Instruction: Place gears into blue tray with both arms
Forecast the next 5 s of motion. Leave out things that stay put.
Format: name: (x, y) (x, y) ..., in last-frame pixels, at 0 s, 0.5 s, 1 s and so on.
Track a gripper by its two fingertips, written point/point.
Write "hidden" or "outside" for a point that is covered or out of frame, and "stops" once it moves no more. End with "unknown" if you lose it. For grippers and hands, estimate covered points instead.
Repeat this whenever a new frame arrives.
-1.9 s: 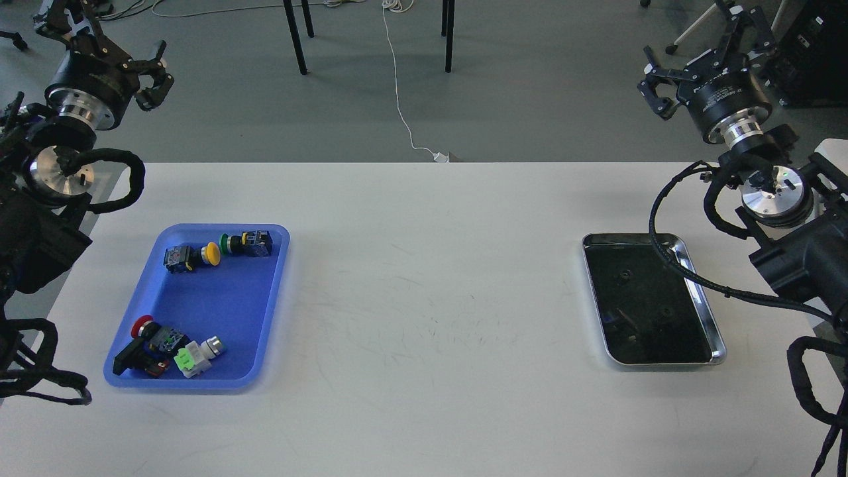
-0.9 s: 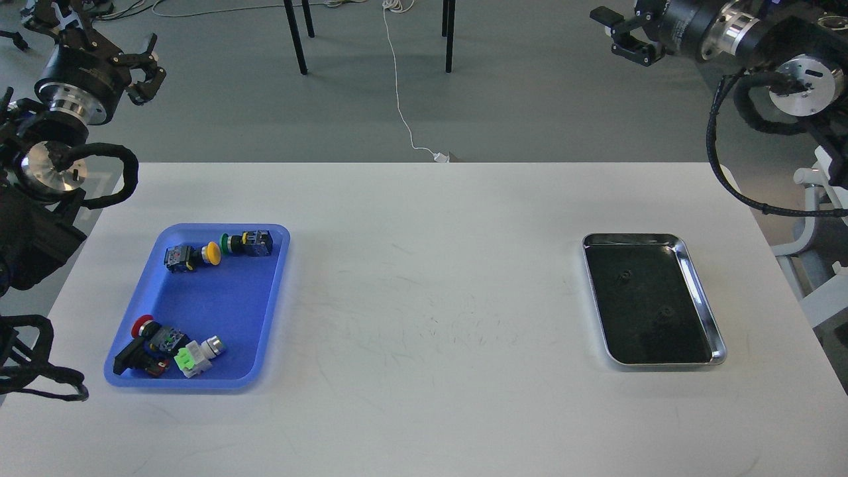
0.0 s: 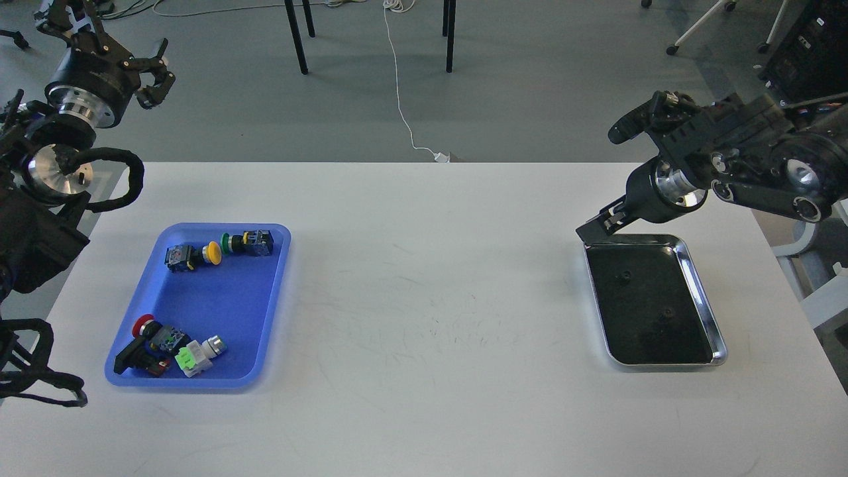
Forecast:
small black gear: (627, 276) (627, 276) (627, 276) (625, 277) (618, 285) (609, 262) (493, 270) (431, 304) (437, 308) (436, 301) (436, 301)
robot's left gripper: outside/(157, 41) outside/(156, 42) outside/(159, 43) outside/(157, 42) outside/(154, 41) outside/(154, 41) outside/(137, 36) outside/(101, 29) outside/(79, 28) outside/(81, 27) outside/(228, 19)
robot's right gripper: (582, 228)/(611, 208) (621, 268)/(648, 250) (619, 275)/(644, 259) (615, 282)/(637, 269) (621, 282)/(633, 275) (626, 263)/(628, 262) (494, 255)/(496, 254) (423, 304)/(425, 302) (437, 309)/(448, 301) (403, 292)/(435, 271) (504, 97)/(532, 123)

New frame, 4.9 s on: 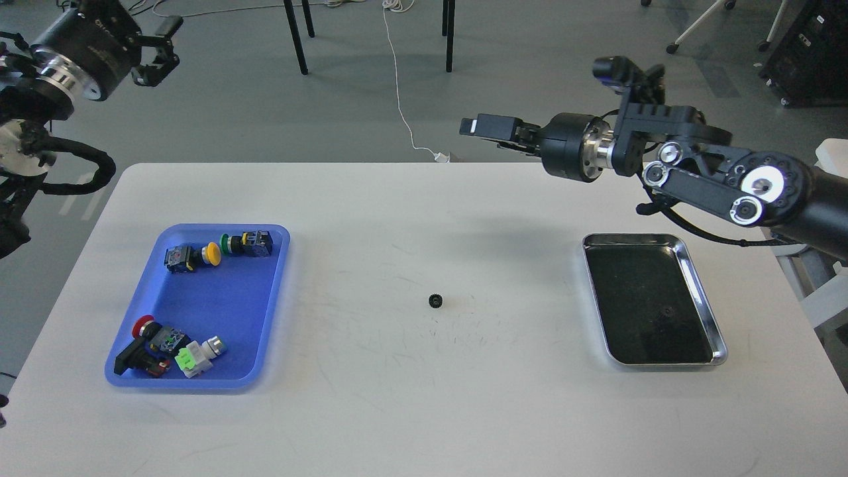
small black gear: (436, 301) (436, 301) hidden (436, 301) (436, 301) (435, 298) (359, 241) (237, 273) (203, 294) stops
robot's left gripper: outside/(184, 17) (419, 68)/(392, 96) (478, 264)/(450, 228) (470, 293)/(452, 268) (454, 312)/(436, 289) (439, 299)/(433, 292) (384, 231)/(378, 225) (231, 280)/(224, 275) (213, 303)/(182, 287) (208, 175)/(170, 176) (215, 12)/(243, 70)
robot's right gripper: (470, 121)/(504, 137) (675, 38)/(651, 97) (734, 107)/(680, 156) (755, 131)/(697, 176) (766, 123)/(704, 167) (770, 118)/(707, 163) (774, 115)/(710, 159) (766, 112)/(703, 157) (770, 110)/(707, 155) (798, 96)/(733, 145) (751, 29)/(721, 92)

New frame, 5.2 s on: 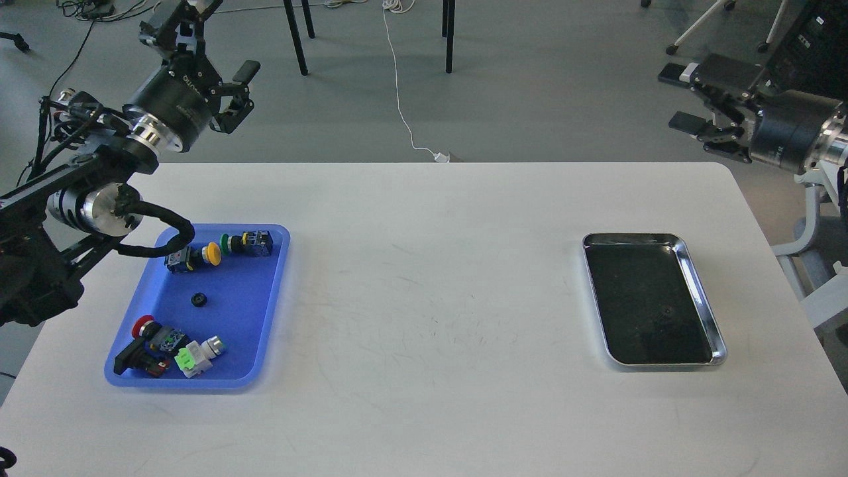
small black gear: (666, 313) (666, 313) (666, 313) (659, 323) (647, 329) (545, 276) (420, 326) (428, 325) stops
robot's left gripper: (212, 4)/(252, 64) (231, 45)/(276, 97) (225, 45)/(270, 97) (226, 48)/(270, 100) (225, 52)/(268, 103) (225, 50)/(269, 102) (217, 54)/(260, 105) (200, 53)/(244, 105) (157, 45)/(204, 99) (243, 51)/(253, 104) (423, 248)/(390, 233)
robot's right gripper: (653, 79)/(666, 120) (597, 264)/(632, 240) (641, 318)/(665, 295) (654, 323)/(674, 305) (654, 318)/(662, 310) (562, 274)/(569, 265) (409, 328)/(416, 318) (418, 329)/(432, 312) (372, 270)/(406, 248) (559, 91)/(565, 132) (706, 56)/(667, 113)

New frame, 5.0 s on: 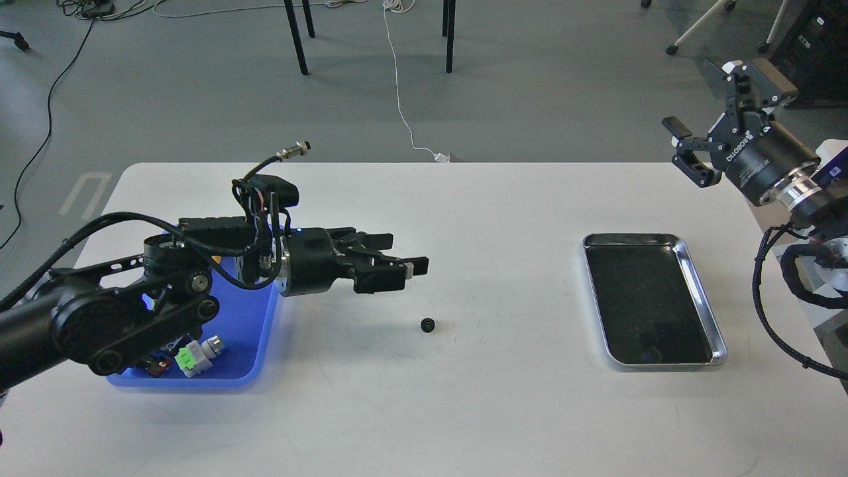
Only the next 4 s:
small black gear: (428, 325) (428, 325) (428, 325) (428, 325) (428, 325) (428, 323) (304, 237) (240, 287) (242, 298)
robot's left gripper: (424, 255)/(391, 238) (449, 332)/(428, 293) (445, 325)/(428, 298) (442, 333)/(429, 312) (433, 330)/(424, 316) (432, 324)/(426, 314) (307, 235)/(299, 227) (247, 289)/(232, 277) (248, 244)/(209, 227)
robot's right gripper: (706, 59)/(667, 115) (721, 110)/(677, 160) (732, 95)/(684, 146) (730, 89)/(681, 141) (727, 88)/(679, 140) (728, 90)/(681, 142) (733, 80)/(684, 132) (728, 72)/(679, 125) (737, 64)/(685, 119)

